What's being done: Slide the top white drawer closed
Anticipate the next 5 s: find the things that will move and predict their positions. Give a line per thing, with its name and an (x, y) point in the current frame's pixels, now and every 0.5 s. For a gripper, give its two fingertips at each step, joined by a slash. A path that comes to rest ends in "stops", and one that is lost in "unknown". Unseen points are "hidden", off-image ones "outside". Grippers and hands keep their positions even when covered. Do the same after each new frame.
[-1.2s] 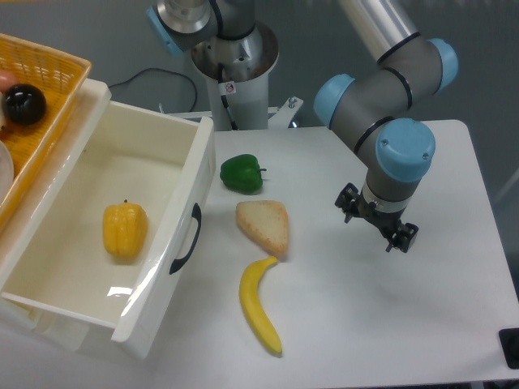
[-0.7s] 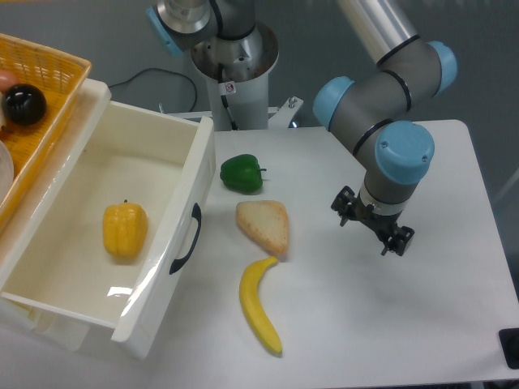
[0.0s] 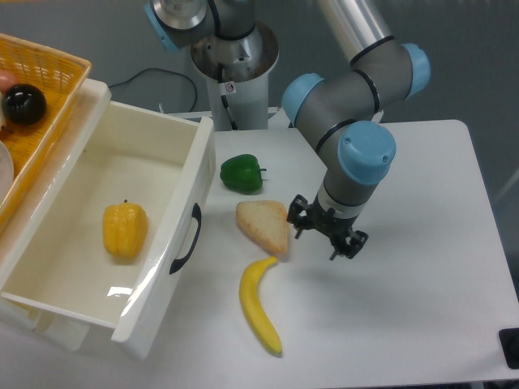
white drawer with black handle: (110, 225) (110, 225) (110, 225) (110, 225) (110, 225) (110, 225) (107, 223) (101, 222) (95, 221) (85, 219) (73, 216)
yellow bell pepper: (125, 230) (125, 230) (125, 230) (125, 230) (125, 230) (124, 230) (122, 228) (117, 227) (111, 226) (102, 223) (90, 220)
gripper: (337, 257)/(302, 236) (282, 247)/(273, 240) (240, 252)/(233, 247) (231, 251)/(223, 246) (218, 251)/(211, 245) (211, 249)/(204, 244) (204, 247)/(197, 242) (200, 244)/(192, 239) (191, 244)/(184, 238) (181, 242)/(174, 236) (168, 234)/(161, 228)

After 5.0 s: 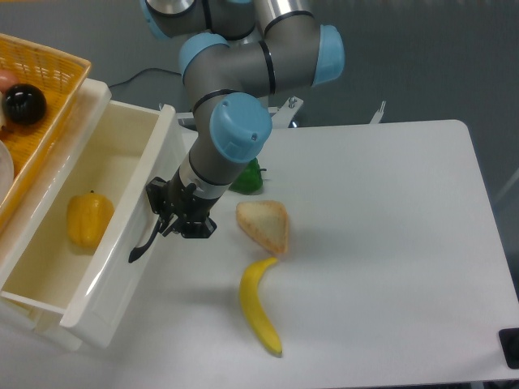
white drawer with black handle: (73, 216) (60, 213) (49, 210) (38, 208) (29, 207) (20, 205) stops
yellow bell pepper: (90, 220) (78, 217) (67, 214) (56, 212) hidden hidden hidden hidden hidden hidden hidden
gripper: (168, 234)/(161, 228) (156, 232)/(149, 226) (145, 226)/(138, 220) (134, 224)/(127, 218) (123, 223)/(116, 217) (114, 222)/(108, 215) (111, 221)/(104, 214) (119, 229)/(110, 220) (171, 245)/(156, 233) (280, 242)/(245, 220) (349, 222)/(307, 197)

